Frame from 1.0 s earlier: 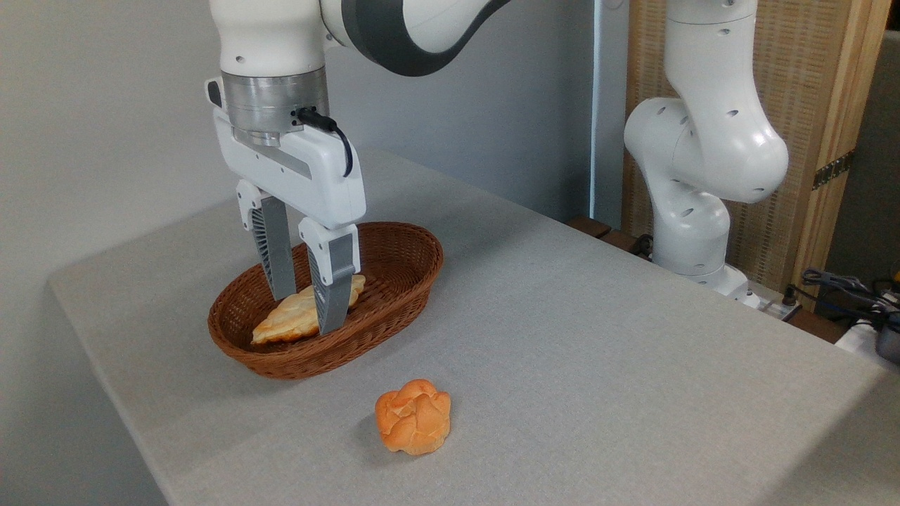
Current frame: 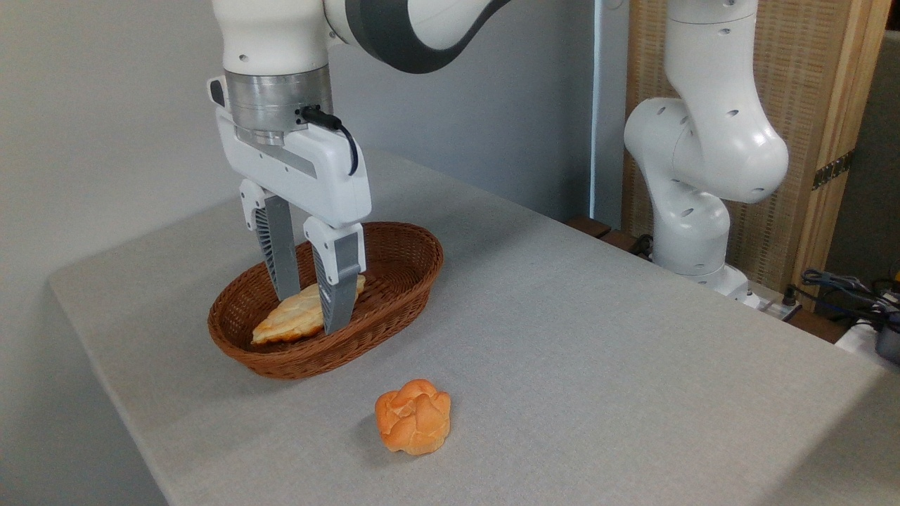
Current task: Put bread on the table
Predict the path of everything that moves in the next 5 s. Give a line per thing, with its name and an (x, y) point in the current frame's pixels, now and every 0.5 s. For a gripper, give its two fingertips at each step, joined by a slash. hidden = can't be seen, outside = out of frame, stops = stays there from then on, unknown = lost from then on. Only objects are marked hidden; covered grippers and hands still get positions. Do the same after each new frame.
long golden croissant: (308, 311) (308, 311) (308, 311) (308, 311) (307, 311) (305, 311) (305, 312) (302, 312) (311, 270) (388, 312) (436, 344)
robot gripper: (288, 297)/(336, 332) (291, 298)/(340, 333) (290, 299)/(333, 330) (289, 299)/(326, 327) (291, 306)/(322, 330) (288, 308)/(316, 332) (288, 311)/(315, 335) (290, 311)/(307, 325) (298, 267)/(316, 281) (371, 308)/(392, 326) (418, 343)/(439, 361)

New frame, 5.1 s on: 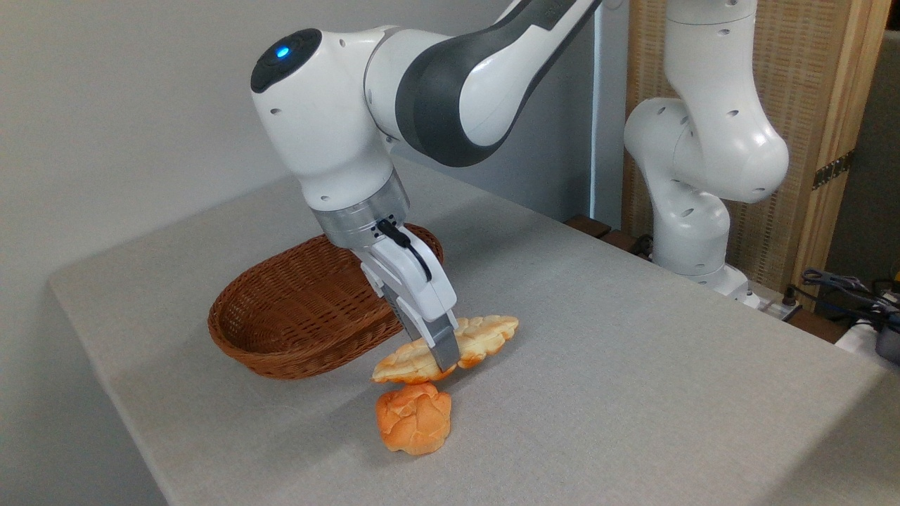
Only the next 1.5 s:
robot gripper: (427, 350)/(449, 368) (411, 337)/(451, 375) (380, 328)/(420, 367) (329, 309)/(373, 347)

